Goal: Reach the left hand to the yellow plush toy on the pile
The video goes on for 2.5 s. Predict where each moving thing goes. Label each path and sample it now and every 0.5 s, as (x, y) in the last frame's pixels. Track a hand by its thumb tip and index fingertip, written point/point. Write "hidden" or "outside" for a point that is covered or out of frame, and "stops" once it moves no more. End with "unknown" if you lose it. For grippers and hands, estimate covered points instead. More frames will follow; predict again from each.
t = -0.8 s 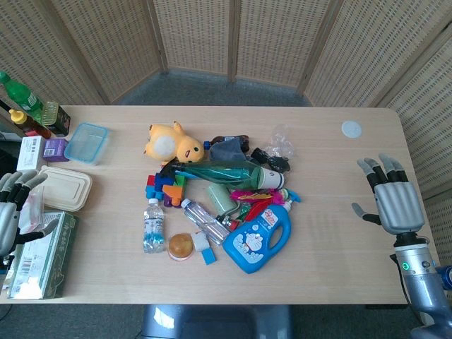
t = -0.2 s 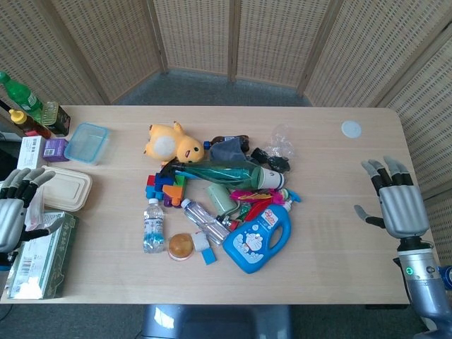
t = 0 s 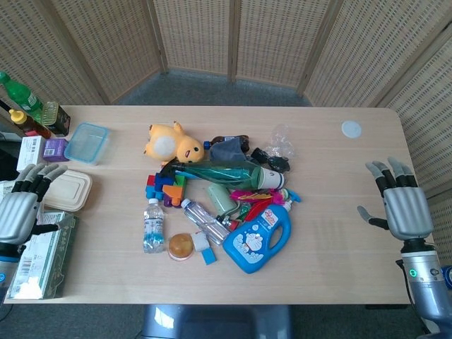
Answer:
left robot hand: (73, 216)/(67, 167) (112, 198)/(117, 150) (149, 191)/(161, 146) (174, 190)/(189, 149) (189, 188)/(202, 153) (191, 186)/(202, 157)
right robot hand: (358, 207)/(366, 164) (365, 210)/(373, 166) (372, 212)/(383, 168) (379, 215)/(390, 171) (384, 218)/(397, 173) (387, 219)/(403, 174)

